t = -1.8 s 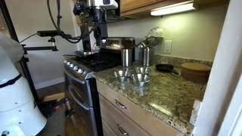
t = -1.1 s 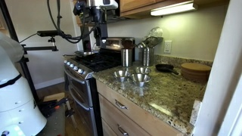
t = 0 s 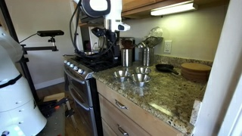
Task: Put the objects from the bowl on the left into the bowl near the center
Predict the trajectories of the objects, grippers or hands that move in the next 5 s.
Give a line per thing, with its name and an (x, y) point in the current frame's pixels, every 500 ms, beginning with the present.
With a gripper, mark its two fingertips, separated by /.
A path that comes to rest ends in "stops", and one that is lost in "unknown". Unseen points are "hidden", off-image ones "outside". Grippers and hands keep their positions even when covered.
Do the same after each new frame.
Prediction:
gripper: (116, 62)/(111, 57) (124, 70)/(119, 64) (128, 74)/(124, 69) (128, 78)/(124, 72) (126, 79)/(123, 73) (125, 80)/(122, 74) (125, 81)/(122, 75) (124, 81)/(122, 76) (124, 81)/(122, 76) (124, 82)/(122, 77) (124, 80)/(123, 79)

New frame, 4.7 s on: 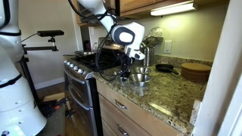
steel bowl: (123, 76) (124, 75) (125, 75) (127, 71) (132, 68) (137, 65) (141, 63) (143, 62) (145, 63) (146, 64) (147, 64)
gripper: (124, 81)/(123, 78) (124, 79)/(124, 78) (126, 78)/(125, 77) (130, 72)/(129, 72) (134, 69)/(133, 68) (140, 66)/(139, 65) (147, 62)/(146, 62) (149, 60)/(148, 60) (149, 62)/(148, 61) (154, 62)/(153, 62) (154, 61)/(154, 61)

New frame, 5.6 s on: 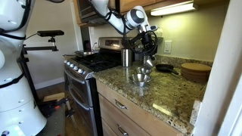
steel bowl: (149, 63) (149, 64) (149, 64) (149, 62) (150, 62) (150, 61) (149, 61) (148, 60) (148, 59) stops
gripper: (154, 60)/(153, 60) (154, 61)/(154, 61) (154, 59)/(153, 60) (152, 57)/(152, 58) (153, 56)/(153, 57) (153, 55)/(153, 56) (151, 55)/(150, 56) (150, 54)/(150, 54) (149, 53)/(149, 54) (150, 52)/(149, 53) (148, 52)/(148, 52)

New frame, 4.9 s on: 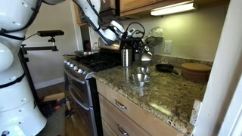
steel bowl: (146, 58) (144, 59) (143, 59) (146, 59) (147, 56) (139, 56) (127, 59) (119, 63) (118, 67) (121, 70) (122, 72)
gripper: (148, 51)/(148, 52) (145, 52)/(145, 53) (144, 53)/(144, 54) (146, 52)/(146, 53) (151, 48)/(151, 49) (143, 51)/(143, 52) (133, 56)/(132, 56) (126, 63)/(125, 62) (122, 67)/(122, 66) (125, 70)/(124, 70) (125, 74)/(125, 73)

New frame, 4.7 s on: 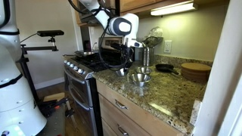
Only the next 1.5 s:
gripper: (125, 72)/(125, 72) (125, 74)/(125, 73) (126, 76)/(124, 74) (129, 76)/(123, 72)

